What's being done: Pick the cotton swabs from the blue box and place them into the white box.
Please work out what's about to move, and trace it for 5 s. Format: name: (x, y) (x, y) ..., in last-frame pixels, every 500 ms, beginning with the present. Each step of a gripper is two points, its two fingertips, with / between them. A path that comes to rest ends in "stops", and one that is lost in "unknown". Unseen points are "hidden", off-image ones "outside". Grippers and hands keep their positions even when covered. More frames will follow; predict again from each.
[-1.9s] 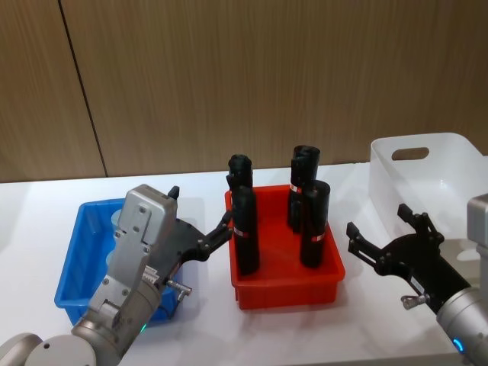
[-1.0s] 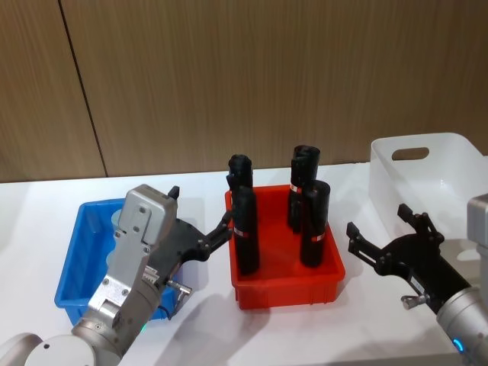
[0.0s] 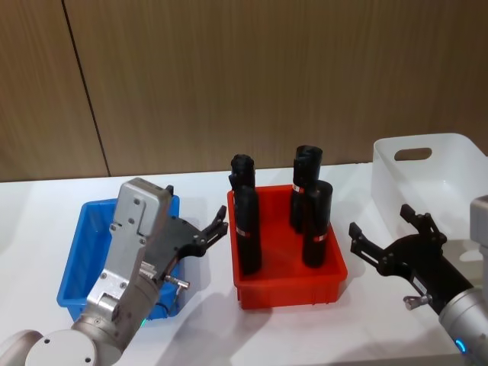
blue-lidded cotton swab jar: hidden hidden hidden (125, 270) (127, 269) (127, 269) (129, 261) (135, 242) (140, 223) (182, 186) (230, 173)
robot's left gripper: (167, 195)/(217, 214) (138, 213)/(188, 224) (106, 238)/(155, 243) (98, 246)/(145, 251) (100, 248)/(145, 253) (104, 252)/(147, 257) (111, 257)/(144, 261) (110, 249)/(139, 254) (128, 203)/(158, 212) (171, 164)/(201, 175) (215, 150)/(244, 163)

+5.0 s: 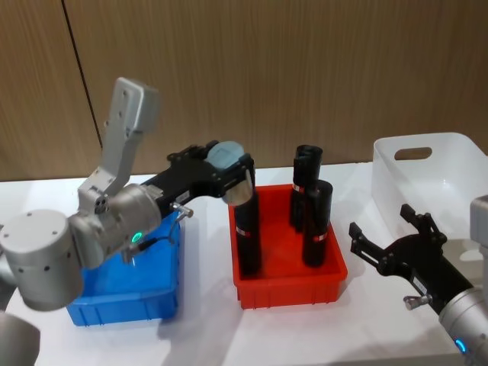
blue-lidded cotton swab jar: (230, 173) (261, 167) (283, 164) (291, 162) (293, 162) (295, 162) (296, 162) (294, 162) (294, 160) (294, 157) (294, 155)
robot's left gripper: (215, 150)/(244, 163) (251, 142)/(277, 155) (274, 138)/(299, 151) (281, 136)/(305, 150) (283, 136)/(308, 149) stops
robot's right gripper: (351, 225)/(400, 207) (351, 225)/(400, 207) (351, 225)/(400, 207) (347, 224)/(396, 205) (330, 215)/(376, 191) (313, 209)/(356, 184) (302, 199)/(343, 174) (292, 189)/(333, 166) (283, 184)/(322, 161) (278, 178)/(312, 157) (277, 170)/(304, 154)

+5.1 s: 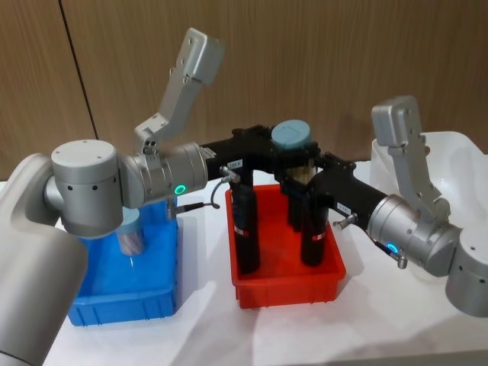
blue-lidded cotton swab jar: (294, 154) (296, 153) (310, 159) (354, 163) (411, 160) (450, 174) (460, 212) (466, 224) stops
robot's left gripper: (281, 134)/(311, 151) (278, 133)/(314, 153) (278, 133)/(314, 153) (278, 133)/(314, 153) (278, 133)/(314, 153) (278, 133)/(314, 153) (278, 133)/(314, 153) (278, 133)/(314, 153) (277, 133)/(313, 154) (253, 149)/(291, 171) (224, 166)/(265, 190)
robot's right gripper: (277, 170)/(303, 153) (277, 167)/(304, 151) (291, 173)/(318, 159) (335, 177)/(363, 166) (397, 170)/(426, 163) (443, 174)/(474, 170) (452, 178)/outside (455, 178)/outside (455, 176)/outside (438, 183)/(484, 178) (411, 194)/(458, 185)

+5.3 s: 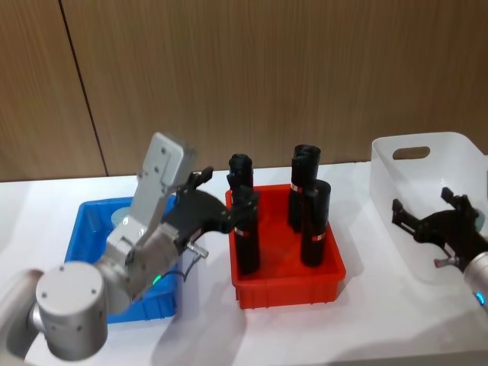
robot's left gripper: (208, 176)/(252, 200) (183, 190)/(231, 214) (176, 195)/(225, 217) stops
robot's right gripper: (394, 202)/(441, 190) (366, 216)/(414, 201) (350, 225)/(399, 208) (351, 225)/(400, 207) (345, 224)/(392, 205) (333, 219)/(375, 199) (323, 211)/(361, 192) (315, 201)/(350, 183) (309, 196)/(343, 179) (303, 198)/(335, 181) (296, 201)/(327, 183)

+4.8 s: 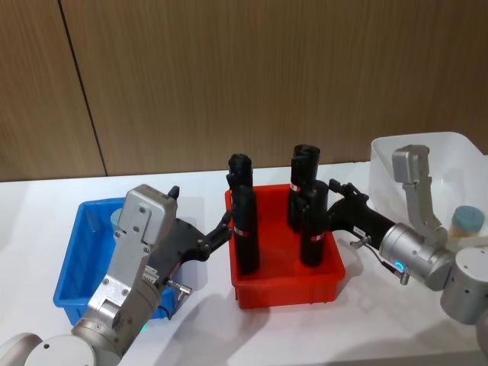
black trash bag roll: (314, 223) (317, 214) (320, 205) (327, 191) (357, 156) (393, 140) (409, 163) (424, 186) (435, 204) (427, 201) (420, 198)
robot's right gripper: (298, 199)/(330, 182) (296, 199)/(321, 185) (300, 192)/(317, 182) (313, 164)/(331, 154) (348, 123)/(370, 114) (392, 102)/(417, 94) (425, 102)/(451, 95) (433, 108)/(472, 98) (431, 111)/(481, 99) stops

